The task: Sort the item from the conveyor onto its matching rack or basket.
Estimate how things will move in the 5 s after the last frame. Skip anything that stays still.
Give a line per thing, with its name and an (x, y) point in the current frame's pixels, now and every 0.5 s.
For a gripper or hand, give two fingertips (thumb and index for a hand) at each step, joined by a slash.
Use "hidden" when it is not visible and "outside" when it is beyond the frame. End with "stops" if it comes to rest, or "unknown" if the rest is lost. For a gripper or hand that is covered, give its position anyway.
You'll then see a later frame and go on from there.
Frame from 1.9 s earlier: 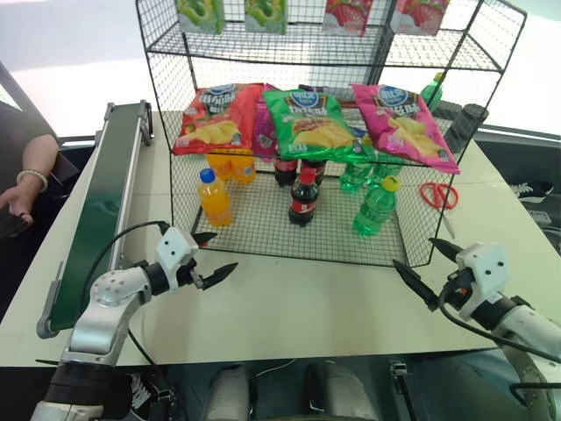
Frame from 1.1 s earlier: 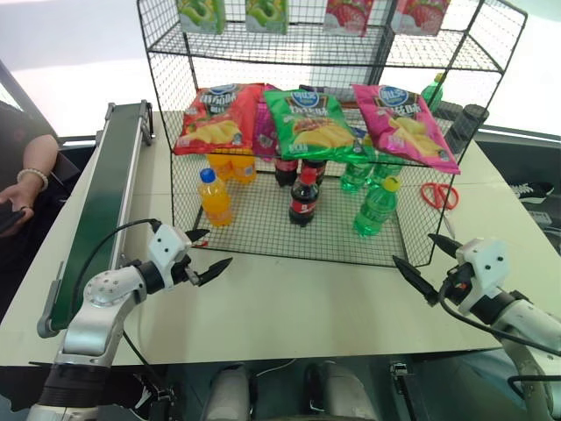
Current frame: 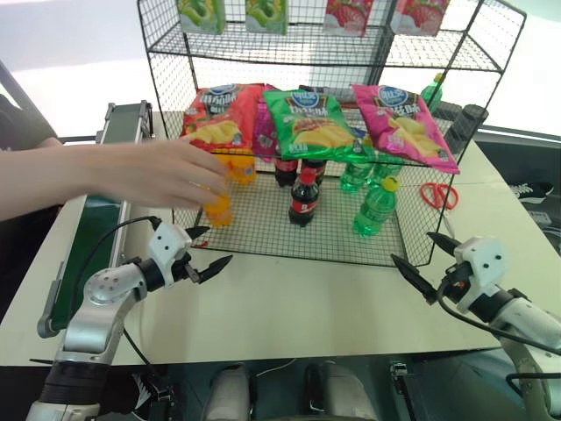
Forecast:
green soda bottle with yellow cap: (375, 208) (375, 208) (350, 193) (224, 116) (55, 35) (75, 59) (94, 82) (105, 99) (102, 109) (97, 121) (92, 133)
left gripper: (210, 228)/(233, 255) (211, 226)/(234, 253) (210, 227)/(233, 254) (206, 229)/(230, 254) (189, 232)/(216, 254) (136, 236)/(171, 246) (83, 239)/(125, 238) (49, 241)/(96, 231) (48, 240)/(96, 230) (51, 239)/(97, 228) (56, 238)/(102, 227)
right gripper: (426, 232)/(390, 254) (427, 232)/(390, 254) (426, 231)/(390, 253) (423, 230)/(387, 252) (410, 226)/(376, 248) (374, 227)/(343, 252) (339, 227)/(310, 256) (313, 230)/(287, 262) (308, 233)/(282, 265) (306, 233)/(280, 266) (302, 233)/(277, 266)
hand on the left: outside outside outside outside (45, 203)/(64, 203) (39, 202)/(60, 207) (33, 202)/(55, 211) (18, 201)/(37, 222) (2, 215)/(15, 232) (0, 216)/(3, 233) (0, 215)/(1, 233)
hand on the right: (198, 137)/(230, 171) (379, 195)/(397, 200) (367, 153)/(371, 180) (197, 58)/(203, 74) outside outside outside outside outside outside outside

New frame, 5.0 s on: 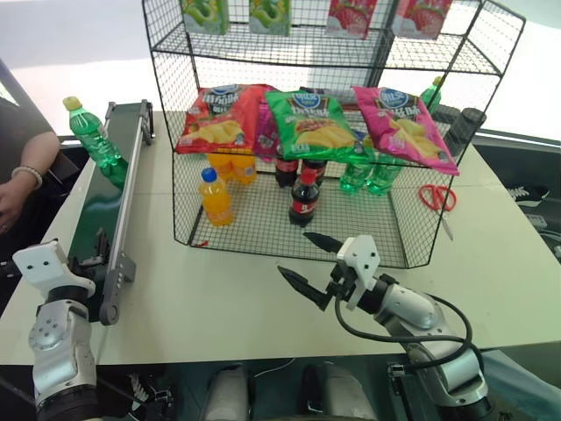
green soda bottle with yellow cap: (92, 133) (86, 148) (79, 165) (71, 186) (63, 207) (54, 225) (62, 220) (136, 190) (247, 221) (295, 232) (330, 223)
left gripper: (56, 238)/(102, 227) (54, 239)/(103, 231) (53, 243)/(99, 233) (50, 243)/(96, 233) (46, 242)/(93, 231) (43, 241)/(89, 231) (55, 231)/(95, 224) (118, 202)/(163, 204) (237, 220)/(258, 246) (288, 225)/(300, 264) (270, 230)/(287, 267)
right gripper: (302, 233)/(277, 266) (298, 234)/(273, 267) (298, 236)/(273, 267) (298, 234)/(273, 267) (297, 233)/(272, 265) (296, 232)/(272, 264) (301, 229)/(277, 262) (319, 218)/(296, 252) (304, 211)/(279, 246) (299, 213)/(275, 244) (337, 211)/(310, 231)

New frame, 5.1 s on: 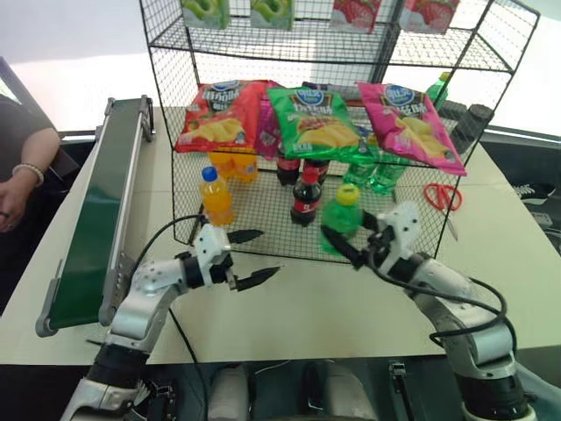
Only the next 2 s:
green soda bottle with yellow cap: (341, 220) (377, 217) (378, 207) stops
left gripper: (264, 232)/(281, 268) (268, 229)/(285, 264) (273, 232)/(291, 268) (274, 230)/(292, 268) (244, 225)/(262, 257)
right gripper: (349, 210)/(321, 227) (391, 211)/(359, 213) (394, 202)/(359, 202) (403, 208)/(366, 213) (431, 234)/(391, 253)

